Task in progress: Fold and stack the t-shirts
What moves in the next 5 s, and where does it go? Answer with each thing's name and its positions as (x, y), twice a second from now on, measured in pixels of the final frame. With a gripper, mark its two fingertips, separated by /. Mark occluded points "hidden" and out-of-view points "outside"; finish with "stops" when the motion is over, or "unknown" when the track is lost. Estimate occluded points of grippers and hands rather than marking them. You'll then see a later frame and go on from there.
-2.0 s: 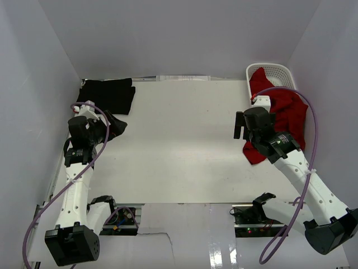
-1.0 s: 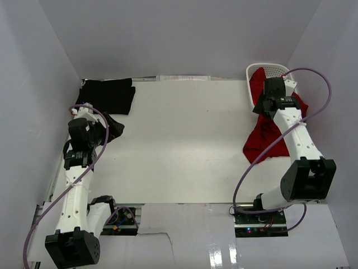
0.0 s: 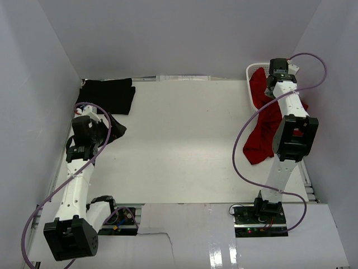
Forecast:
dark red t-shirt: (273, 119) (243, 119) (214, 119) (167, 160) (181, 144) stops
robot's left gripper: (111, 135)/(125, 128) (111, 135)/(125, 128) (112, 136)/(126, 128) (112, 136)/(127, 129) (113, 136)/(128, 129) (118, 136)/(132, 130) (123, 137)/(137, 132) stops
robot's right gripper: (276, 99)/(276, 99) (269, 68)/(269, 68) (192, 97)/(192, 97) (191, 116)/(191, 116) (197, 94)/(197, 94) (187, 121)/(197, 118) (210, 138)/(220, 139) (208, 136)/(212, 141) (207, 131)/(210, 137) (208, 130)/(210, 134) (207, 126)/(207, 126)

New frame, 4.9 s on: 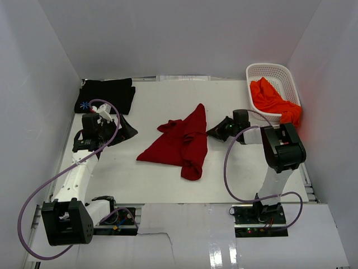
dark red t-shirt: (180, 143) (180, 143) (181, 143) (182, 146) (185, 147) (185, 147) (185, 147) (185, 147) (183, 146) (180, 143) (178, 136)
robot's left gripper: (123, 137)/(137, 132) (123, 137)/(137, 131) (123, 137)/(137, 131) (124, 136)/(137, 131) (127, 137)/(140, 132) (133, 137)/(147, 134) (132, 137)/(146, 134) (132, 137)/(146, 134) (132, 137)/(146, 134) (137, 134)/(152, 135) (148, 129)/(162, 135)
robot's right gripper: (207, 132)/(207, 132) (205, 106)/(205, 106) (181, 108)/(181, 108) (223, 110)/(223, 110) (216, 115)/(233, 112) (221, 168)/(235, 176) (218, 167)/(227, 174) (218, 165)/(219, 166) (213, 135)/(213, 135) (170, 109)/(170, 109) (152, 96)/(152, 96)

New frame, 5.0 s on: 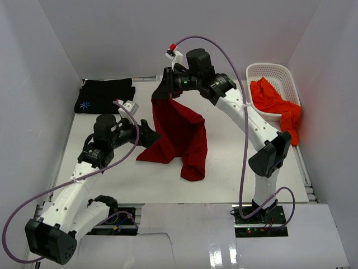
dark red t-shirt: (178, 136) (178, 138) (178, 139) (178, 140) (174, 137) (169, 130) stops
robot's left gripper: (147, 129)/(160, 135) (154, 122)/(168, 130) (158, 119)/(173, 127) (155, 114)/(156, 114) (149, 107)/(149, 107) (148, 92)/(148, 92) (150, 90)/(150, 90) (149, 91)/(149, 91) (149, 93)/(149, 93) stops
robot's right gripper: (153, 96)/(153, 96) (153, 101)/(153, 101) (153, 103)/(153, 103) (153, 106)/(153, 106) (167, 107)/(177, 105) (191, 157)/(200, 152) (187, 174)/(194, 168) (174, 171)/(180, 165) (176, 169)/(182, 163) (180, 164)/(186, 159) (191, 161)/(191, 161)

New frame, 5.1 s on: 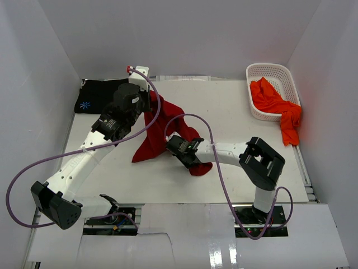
dark red t-shirt: (170, 132) (174, 128) (177, 119) (177, 114) (198, 128) (205, 153) (185, 175) (176, 186) (176, 175) (175, 167) (174, 164)
robot's left gripper: (148, 95)/(148, 95) (147, 94)/(147, 94) (117, 86)/(117, 86) (106, 97)/(106, 97) (89, 106)/(89, 106) (51, 107)/(51, 107) (113, 118)/(113, 118) (131, 126)/(131, 126) (138, 119)/(138, 119) (128, 108)/(141, 101) (118, 92)/(133, 85)
robot's right gripper: (192, 161)/(192, 161) (205, 110)/(205, 110) (235, 92)/(235, 92) (248, 69)/(248, 69) (289, 76)/(289, 76) outside (248, 84)/(248, 84) (221, 123)/(221, 123) (230, 115)/(230, 115) (232, 108)/(232, 108) (234, 105)/(234, 105)

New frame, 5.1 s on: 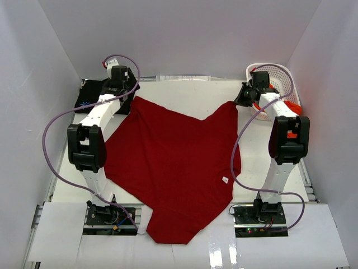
dark red t-shirt: (174, 163) (173, 163) (173, 163) (173, 163) (173, 163) (173, 163) (176, 161) (180, 153) (184, 142) (186, 135) (185, 142)
robot's left gripper: (118, 92)/(133, 85) (119, 100)/(136, 94) (126, 129)/(140, 124) (125, 139)/(138, 135) (129, 123)/(142, 119) (128, 130)/(141, 126) (127, 136)/(141, 132) (127, 141)/(141, 136) (134, 124)/(147, 119) (135, 124)/(148, 118) (136, 136)/(149, 130)
robot's right gripper: (235, 103)/(235, 103) (226, 101)/(238, 104) (219, 138)/(224, 138) (218, 152)/(222, 152) (218, 144)/(222, 144) (220, 147)/(224, 147) (222, 142)/(225, 142) (219, 127)/(223, 127) (223, 115)/(227, 116) (221, 108)/(225, 109) (224, 125)/(228, 126)

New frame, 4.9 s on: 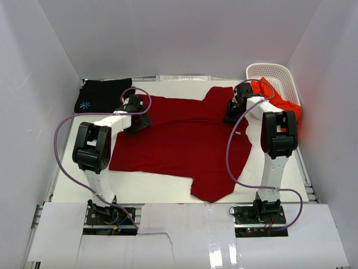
dark red t-shirt: (185, 140) (187, 153) (188, 162) stops
robot's left gripper: (135, 133)/(148, 127) (138, 154)/(152, 148) (135, 172)/(149, 165) (132, 127)/(147, 118) (115, 125)/(127, 115) (118, 126)/(130, 117) (117, 125)/(129, 116) (116, 125)/(129, 116) (118, 131)/(131, 122) (121, 130)/(131, 123) (122, 128)/(129, 123)
robot's right gripper: (223, 123)/(228, 124) (224, 139)/(228, 140) (227, 153)/(235, 154) (222, 111)/(233, 113) (230, 115)/(240, 116) (230, 116)/(239, 118) (229, 112)/(237, 114) (232, 113)/(235, 113) stops

